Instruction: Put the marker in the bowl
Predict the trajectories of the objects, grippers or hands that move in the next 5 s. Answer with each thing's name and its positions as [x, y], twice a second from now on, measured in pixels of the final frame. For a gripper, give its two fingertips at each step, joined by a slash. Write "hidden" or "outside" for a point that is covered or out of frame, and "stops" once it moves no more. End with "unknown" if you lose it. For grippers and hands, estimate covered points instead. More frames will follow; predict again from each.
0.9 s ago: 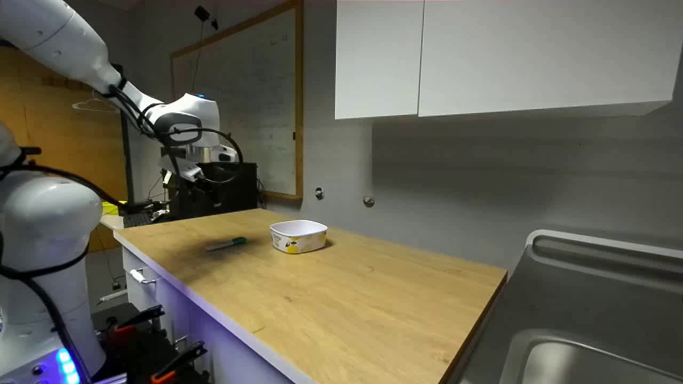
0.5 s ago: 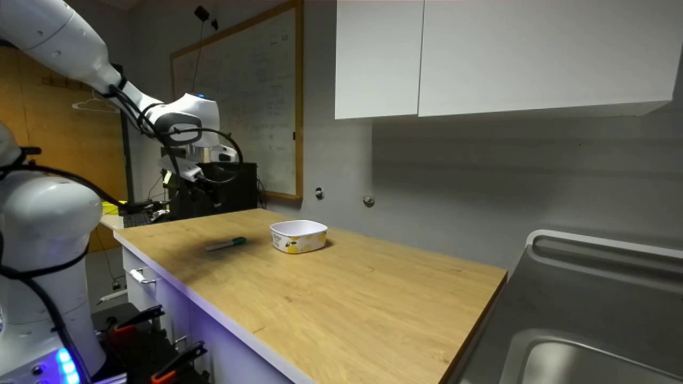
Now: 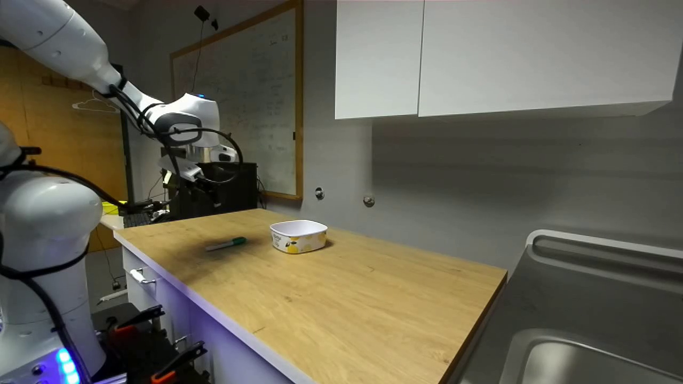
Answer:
green-capped marker: [226, 244] [226, 244] [226, 244] [226, 244] [226, 244] [226, 244] [226, 244] [228, 244] [229, 242] [228, 225] [226, 208]
gripper: [215, 209]/[196, 200] [216, 210]/[198, 201] [220, 224]/[203, 214] [218, 238]/[200, 229] [224, 244]/[206, 237] [230, 240]/[212, 234] [237, 246]/[221, 240] [237, 244]/[230, 242] [235, 244]/[231, 242] [226, 231]/[222, 230] [227, 208]/[223, 207]

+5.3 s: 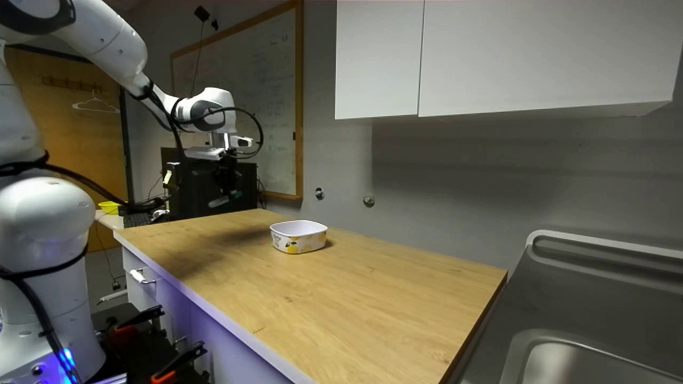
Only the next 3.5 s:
green-capped marker: [225, 198] [247, 187] [268, 179] [282, 194] [296, 209] [299, 226] hidden hidden
gripper: [232, 198]/[227, 197] [250, 181]/[246, 180] [274, 178]/[270, 177] [293, 190]/[289, 189] [301, 209]/[297, 208] [304, 224]/[300, 222] [303, 230]/[298, 228] [307, 230]/[293, 223]

